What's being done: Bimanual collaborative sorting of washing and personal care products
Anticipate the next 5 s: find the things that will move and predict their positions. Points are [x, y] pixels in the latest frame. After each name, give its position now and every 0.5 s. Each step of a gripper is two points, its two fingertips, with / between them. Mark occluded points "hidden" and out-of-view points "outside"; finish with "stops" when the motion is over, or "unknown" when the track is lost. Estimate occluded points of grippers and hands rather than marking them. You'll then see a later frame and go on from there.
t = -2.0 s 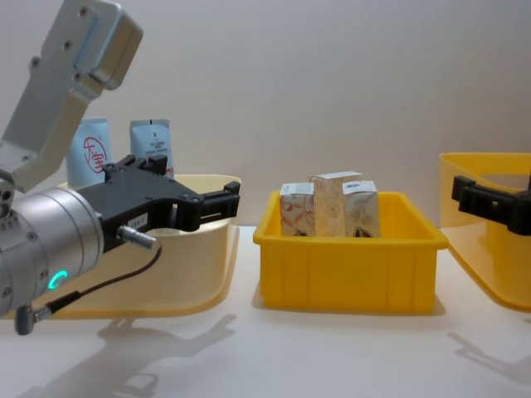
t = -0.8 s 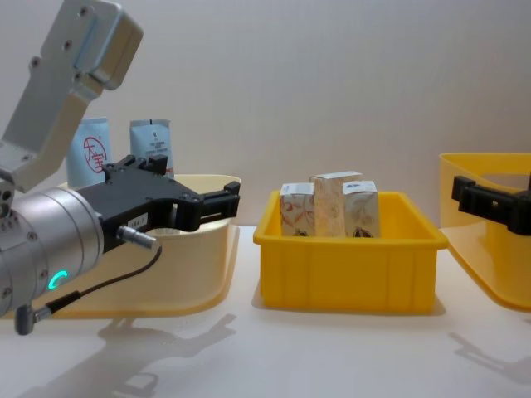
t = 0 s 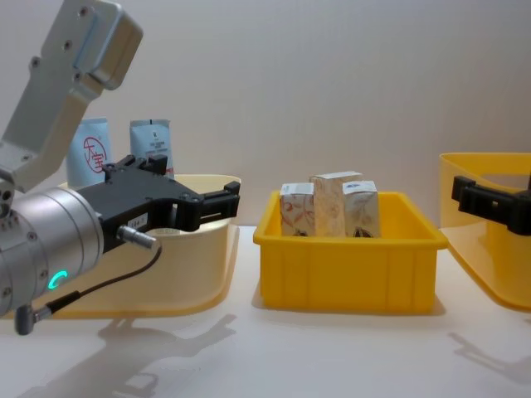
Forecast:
left gripper: [160, 163]/[234, 197] [160, 163]/[234, 197] [160, 163]/[234, 197] [160, 163]/[234, 197] [157, 163]/[230, 197] [139, 161]/[212, 193] [121, 159]/[193, 189] [125, 163]/[194, 187] [129, 168]/[194, 184] [133, 172]/[195, 182] [149, 170]/[196, 177]

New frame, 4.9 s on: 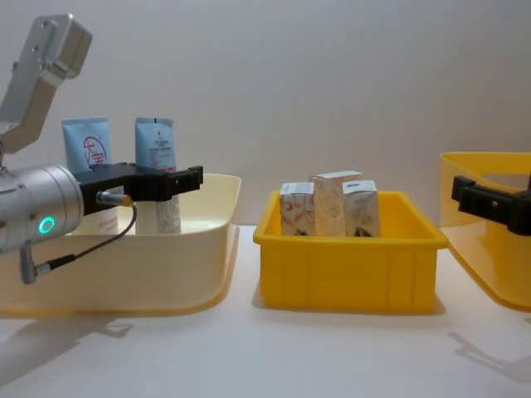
blue and white cleanser tube: [158, 193] [167, 192] [163, 187] [160, 141] [187, 115] [235, 103] [285, 100] [310, 100] [318, 100] stops
left gripper: [144, 170]/[197, 177] [166, 171]/[188, 173] [163, 164]/[183, 167] [159, 116]/[178, 116] [187, 88]/[205, 86] [236, 74]/[253, 69] [289, 66]/[305, 61] [315, 64]/[331, 59] [324, 62]/[339, 57] stops
right gripper: [458, 190]/[529, 180] [458, 190]/[529, 180] [458, 190]/[529, 180] [458, 190]/[529, 180] [458, 190]/[529, 180] [458, 190]/[529, 180] [455, 190]/[529, 181] [446, 180]/[520, 171] [430, 152]/[501, 146] [377, 147]/[447, 139] [314, 150]/[382, 139]

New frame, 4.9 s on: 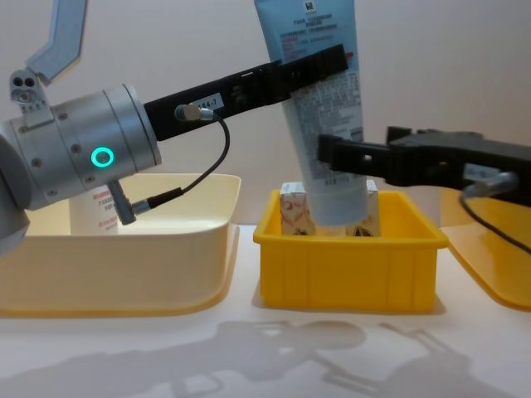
blue and white cleanser tube: [322, 100] [322, 100] [316, 103] [317, 104] [372, 84] [426, 63] [459, 51] hidden hidden hidden hidden
left gripper: [327, 62]/[343, 57] [327, 62]/[343, 57] [325, 62]/[341, 57] [315, 64]/[354, 54] [313, 64]/[357, 53] [310, 65]/[360, 53] stops
right gripper: [324, 149]/[392, 138] [274, 153]/[338, 142] [268, 152]/[315, 144] [265, 151]/[292, 146] [320, 130]/[347, 126] [375, 109]/[401, 106] [408, 97]/[434, 94] outside outside outside outside

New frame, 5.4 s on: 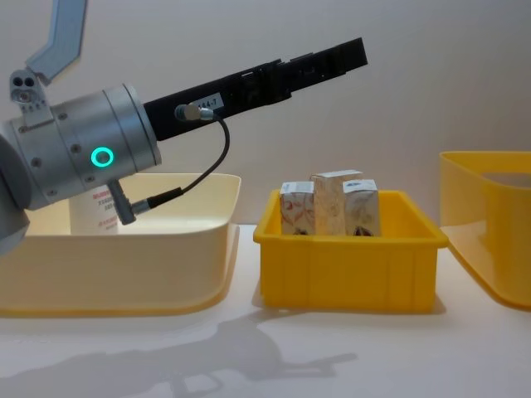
left gripper: [309, 66]/[362, 52] [308, 66]/[362, 53] [306, 73]/[360, 62] [303, 80]/[358, 71] [278, 120]/[338, 124] [246, 149]/[311, 162] [210, 159]/[278, 182] [172, 166]/[244, 198] [163, 164]/[237, 198] stops
right gripper: outside outside outside [523, 65]/[529, 70] [502, 100]/[529, 100] [469, 167]/[529, 160] [457, 183]/[529, 174] [451, 187]/[528, 177] [425, 181]/[498, 167] [398, 177]/[467, 160] [368, 190]/[433, 173]

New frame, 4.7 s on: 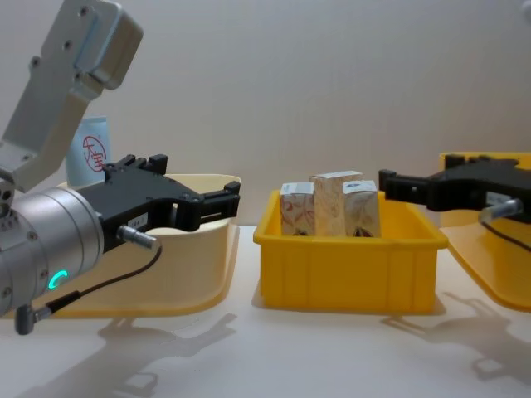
small white carton with dark emblem: [362, 230] [362, 230] [362, 230] [362, 230] [364, 230] [367, 230] [369, 228] [370, 226] [405, 168] [441, 110] [476, 51]
right gripper: [384, 182]/[450, 164] [357, 196]/[421, 178] [345, 205]/[412, 187] [340, 207]/[407, 189] [340, 204]/[408, 185] [339, 201]/[400, 183] [344, 198]/[392, 184] [350, 196]/[383, 186] [389, 135]/[422, 126] [427, 75]/[461, 66] [465, 15]/[500, 7]

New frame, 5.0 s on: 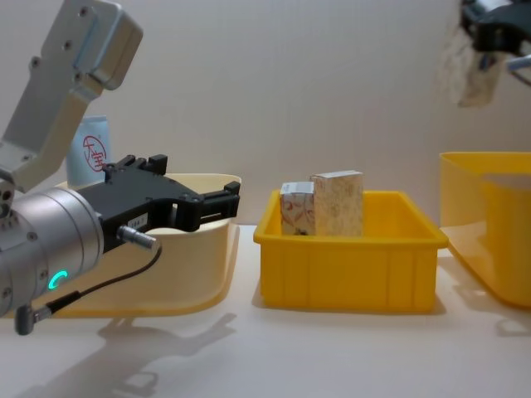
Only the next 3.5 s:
small white carton with dark emblem: [476, 51] [501, 78] [525, 104] [529, 133] [529, 154] [516, 191] hidden hidden
right gripper: [465, 15]/[500, 7] outside outside outside [529, 124]/[529, 120] [515, 134]/[529, 129] [501, 140]/[529, 134] [491, 129]/[529, 124]

